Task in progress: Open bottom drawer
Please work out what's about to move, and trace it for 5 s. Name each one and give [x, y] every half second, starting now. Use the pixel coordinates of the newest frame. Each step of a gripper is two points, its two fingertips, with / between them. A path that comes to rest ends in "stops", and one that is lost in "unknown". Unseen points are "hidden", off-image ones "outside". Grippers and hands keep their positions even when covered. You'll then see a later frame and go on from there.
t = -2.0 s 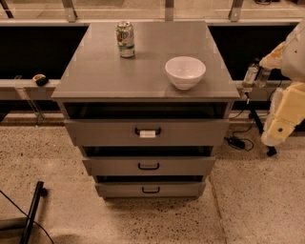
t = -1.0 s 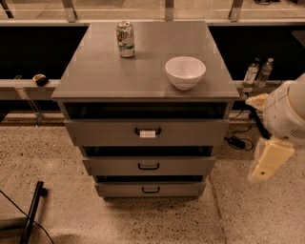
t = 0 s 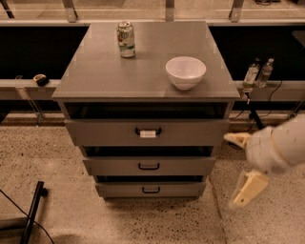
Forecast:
robot gripper with yellow fingers: [224, 137]/[231, 206] [214, 153]/[219, 219] [208, 160]/[208, 222] [197, 164]/[191, 221] [192, 164]/[183, 216] [186, 167]/[182, 218] [178, 174]/[179, 220] [174, 182]/[180, 225] [173, 182]/[179, 224] [176, 181]/[181, 220] [179, 180]/[183, 217]

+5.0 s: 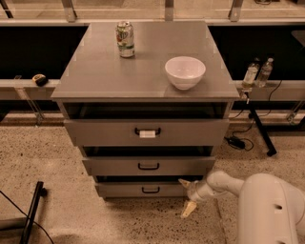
gray drawer with black handle: [150, 188] [150, 188] [150, 188] [150, 189] [150, 190] [150, 190] [150, 190] [150, 190] [150, 190] [150, 194] [151, 201]
robot gripper with yellow fingers: [179, 180]/[183, 217] [180, 179]/[183, 212] [181, 179]/[181, 206] [179, 185]/[180, 206] [175, 201]/[178, 217] [175, 193]/[179, 222] [175, 181]/[179, 219] [173, 180]/[177, 211] [172, 185]/[173, 200] [173, 194]/[173, 204] [174, 209]/[175, 218]

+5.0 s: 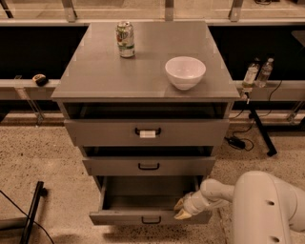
gray drawer with black handle: [151, 201] [151, 203] [151, 204] [151, 204] [151, 204] [151, 204] [151, 204] [151, 205] [151, 208] [151, 210] [151, 211]
robot gripper with yellow fingers: [174, 209]/[175, 218] [175, 211]/[179, 232] [176, 206]/[187, 242] [175, 195]/[183, 233] [172, 191]/[173, 211] [168, 196]/[168, 200] [165, 202]/[166, 204] [166, 210]/[167, 212] [167, 217]/[168, 219] [168, 223]/[170, 226] [168, 225]/[170, 228]

